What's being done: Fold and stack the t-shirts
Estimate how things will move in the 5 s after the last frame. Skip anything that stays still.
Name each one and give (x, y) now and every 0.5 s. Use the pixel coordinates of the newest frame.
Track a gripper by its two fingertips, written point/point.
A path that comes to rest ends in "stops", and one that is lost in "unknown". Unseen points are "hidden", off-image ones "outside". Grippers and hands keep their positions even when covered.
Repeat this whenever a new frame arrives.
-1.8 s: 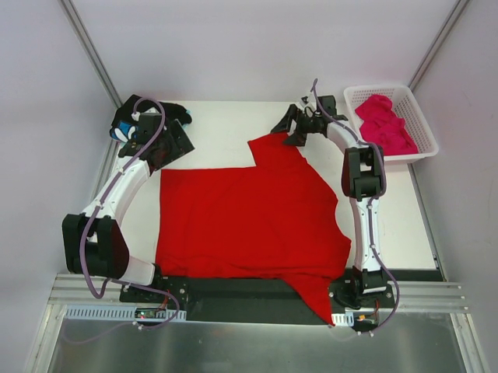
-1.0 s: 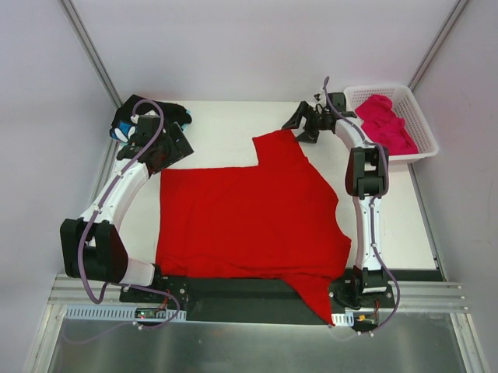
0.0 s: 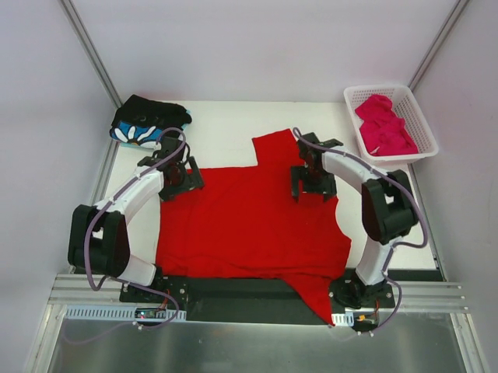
red t-shirt: (260, 219) (260, 219) (260, 219) (260, 217) (261, 212) (270, 203) (274, 199) stops
robot's left gripper: (175, 197)/(200, 188) (174, 179)/(198, 170) (177, 181)/(200, 171) (176, 180)/(198, 169) (180, 170)/(200, 158) (197, 153)/(216, 142) (202, 149)/(221, 138) (195, 151)/(215, 139) (190, 148)/(211, 136) (192, 160)/(214, 151) (193, 164)/(215, 156)
robot's right gripper: (299, 201)/(323, 200) (295, 181)/(320, 180) (296, 170)/(319, 171) (292, 169)/(314, 171) (297, 160)/(318, 165) (312, 154)/(332, 162) (315, 143)/(335, 151) (314, 140)/(333, 148) (301, 128)/(322, 135) (300, 150)/(322, 155) (300, 159)/(321, 163)

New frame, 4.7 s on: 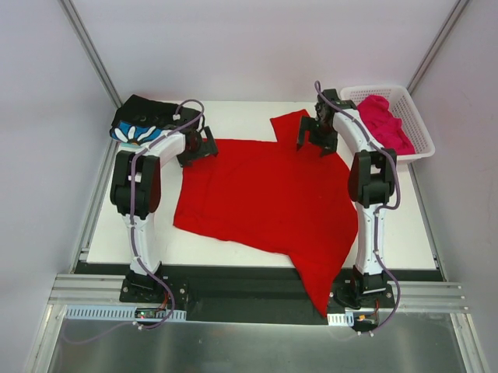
red t-shirt: (276, 196) (276, 196) (279, 189) (281, 184) stops
robot's left gripper: (192, 164)/(214, 155) (193, 163)/(215, 155) (198, 153)/(219, 145) (193, 157)/(215, 148) (182, 171)/(205, 160) (180, 176)/(205, 168) (175, 188)/(202, 185) (170, 194)/(196, 192) (174, 196)/(200, 194) (178, 188)/(203, 185) (175, 203)/(201, 200)
robot's right gripper: (299, 151)/(321, 156) (300, 157)/(321, 162) (305, 150)/(325, 157) (304, 149)/(325, 157) (281, 168)/(303, 172) (252, 186)/(275, 186) (258, 183)/(280, 184) (264, 179)/(287, 179) (269, 181)/(292, 182) (270, 181)/(293, 182) (272, 179)/(296, 180)

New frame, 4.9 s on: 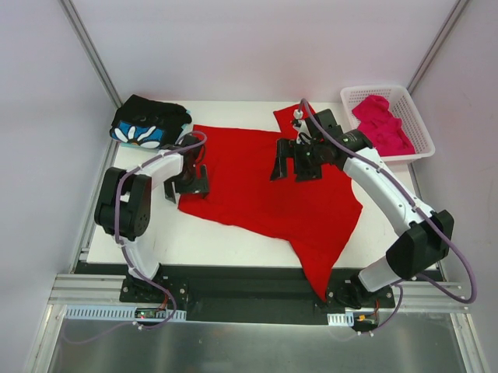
robot's left gripper: (176, 201)/(202, 198) (167, 216)/(195, 213) (165, 227)/(194, 223) (168, 216)/(196, 211) (177, 211)/(202, 204) (174, 226)/(199, 217) (175, 234)/(200, 225) (177, 251)/(204, 241) (170, 243)/(198, 231) (186, 220)/(212, 212) (188, 228)/(214, 220)
robot's right gripper: (272, 179)/(295, 180) (274, 182)/(297, 183) (271, 187)/(294, 188) (270, 201)/(294, 200) (274, 201)/(299, 200) (275, 203)/(299, 202) (276, 206)/(301, 205) (277, 210)/(301, 209) (275, 213)/(300, 211) (284, 224)/(308, 223) (288, 231)/(311, 234)

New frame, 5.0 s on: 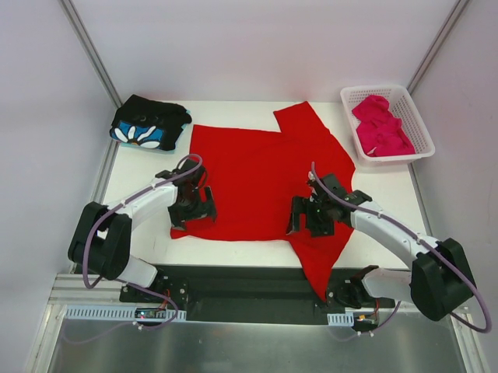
robot's left gripper: (188, 228)/(213, 221) (186, 233)/(212, 225) (185, 234)/(211, 226) (185, 235)/(211, 227) (187, 235)/(213, 228) (188, 236)/(214, 228) stops
robot's right gripper: (287, 232)/(310, 235) (287, 239)/(309, 242) (288, 243)/(310, 246) (285, 248)/(307, 250) (285, 254)/(308, 256) (282, 252)/(304, 255) (273, 252)/(296, 253) (275, 245)/(299, 246) (282, 240)/(305, 241) (282, 245)/(304, 246) (278, 252)/(299, 253)

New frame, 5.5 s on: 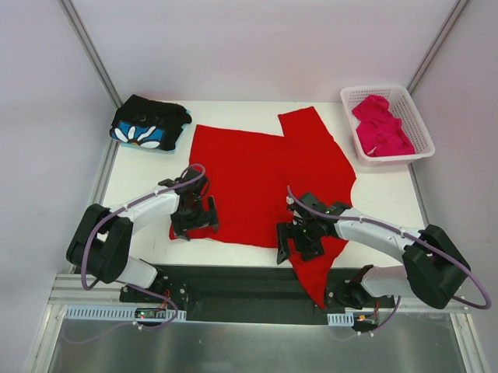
red t-shirt: (275, 194) (273, 198) (270, 202) (267, 206) (266, 206) (266, 206) (265, 205) (264, 202) (264, 197) stops
robot's left gripper: (191, 238)/(217, 231) (191, 238)/(217, 231) (191, 238)/(217, 231) (191, 238)/(217, 231) (193, 226)/(219, 219) (220, 166)/(244, 161) (211, 160)/(232, 151) (212, 157)/(231, 148) (206, 156)/(225, 147) (206, 155)/(225, 146) (201, 148)/(222, 141)
robot's right gripper: (278, 262)/(301, 261) (269, 266)/(292, 264) (214, 298)/(237, 288) (239, 283)/(264, 272) (283, 222)/(309, 222) (298, 180)/(321, 185) (307, 171)/(326, 181) (305, 158)/(324, 169) (309, 142)/(325, 154) (307, 134)/(321, 147) (296, 131)/(319, 135)

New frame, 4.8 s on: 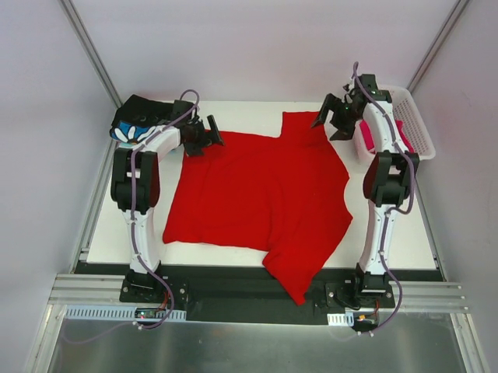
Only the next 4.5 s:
robot's left gripper: (205, 153)/(225, 143) (192, 144)/(215, 138) (191, 157)/(214, 153) (196, 153)/(218, 148) (192, 160)/(214, 155) (186, 154)/(210, 149) (189, 189)/(215, 185) (195, 203)/(221, 200) (199, 211)/(226, 209) (200, 212)/(227, 209)
robot's right gripper: (312, 128)/(330, 139) (292, 153)/(315, 154) (310, 162)/(332, 165) (313, 155)/(335, 159) (314, 144)/(333, 151) (308, 138)/(329, 143) (307, 229)/(333, 229) (324, 249)/(346, 253) (322, 263)/(342, 266) (317, 280)/(338, 278)

